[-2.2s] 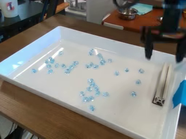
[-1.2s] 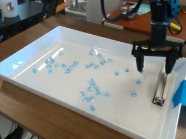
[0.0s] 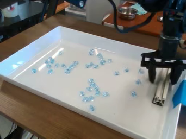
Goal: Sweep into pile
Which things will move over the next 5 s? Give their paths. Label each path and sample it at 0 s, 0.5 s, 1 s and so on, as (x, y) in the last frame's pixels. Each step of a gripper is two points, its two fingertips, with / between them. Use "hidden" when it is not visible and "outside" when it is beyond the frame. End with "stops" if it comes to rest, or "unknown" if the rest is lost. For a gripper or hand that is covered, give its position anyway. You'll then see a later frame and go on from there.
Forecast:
silver aluminium bar: (162, 85) (151, 81) (135, 75) (114, 67) (94, 61) (73, 55) (58, 54) (50, 57) (42, 60) (67, 62) (102, 70)
light blue crystal beads: (87, 75) (87, 75) (86, 75) (81, 74) (75, 74) (68, 73) (63, 74) (58, 76) (54, 78) stops
white rectangular tray: (97, 80) (97, 80) (97, 80) (97, 80) (97, 80) (97, 80) (97, 81) (96, 84) (94, 86) stops
black robot gripper: (152, 83)/(173, 85) (143, 80)/(159, 81) (130, 74)/(142, 75) (110, 67)/(121, 68) (90, 60)/(101, 61) (70, 54)/(80, 55) (54, 53)/(65, 54) (46, 56)/(57, 56) (37, 59)/(49, 59) (62, 60)/(75, 60) (96, 69)/(112, 68)

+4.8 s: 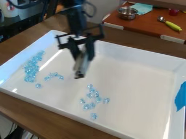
silver aluminium bar: (82, 63) (115, 82) (120, 97) (103, 99) (84, 94) (65, 86) (42, 81) (31, 77) (45, 67) (62, 56) (80, 45)
light blue crystal beads: (54, 78) (54, 78) (54, 78) (52, 78) (48, 76) (41, 73) (32, 70) (28, 67) stops
black robot gripper: (77, 61)/(91, 60) (109, 80)/(124, 79) (115, 92)/(130, 94) (100, 92)/(114, 96) (83, 86)/(96, 90) (66, 79)/(77, 83) (45, 74)/(55, 79) (36, 70)/(46, 75) (47, 63)/(57, 66) (61, 55)/(71, 55) (74, 48)/(85, 44)

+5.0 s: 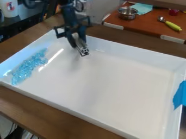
silver aluminium bar: (80, 45) (79, 46) (78, 46) (68, 48) (59, 52) (53, 56) (55, 59) (57, 64) (58, 69) (54, 72) (82, 70)
light blue crystal beads: (28, 66) (30, 65) (31, 63) (32, 63) (28, 67) (27, 69) (26, 70) (26, 70) (26, 70) (24, 72) (24, 72)
white rectangular tray: (95, 83) (96, 82) (97, 80) (97, 80) (96, 83) (95, 85) (95, 85) (95, 85) (95, 85) (94, 86) (94, 87)
black robot gripper: (74, 48)/(85, 44) (73, 48)/(83, 45) (71, 49)/(81, 45) (63, 49)/(72, 44) (54, 53)/(64, 48) (49, 57)/(59, 52) (50, 60)/(59, 55) (51, 65)/(61, 59) (51, 70)/(61, 64) (47, 73)/(59, 67) (75, 70)/(88, 65)

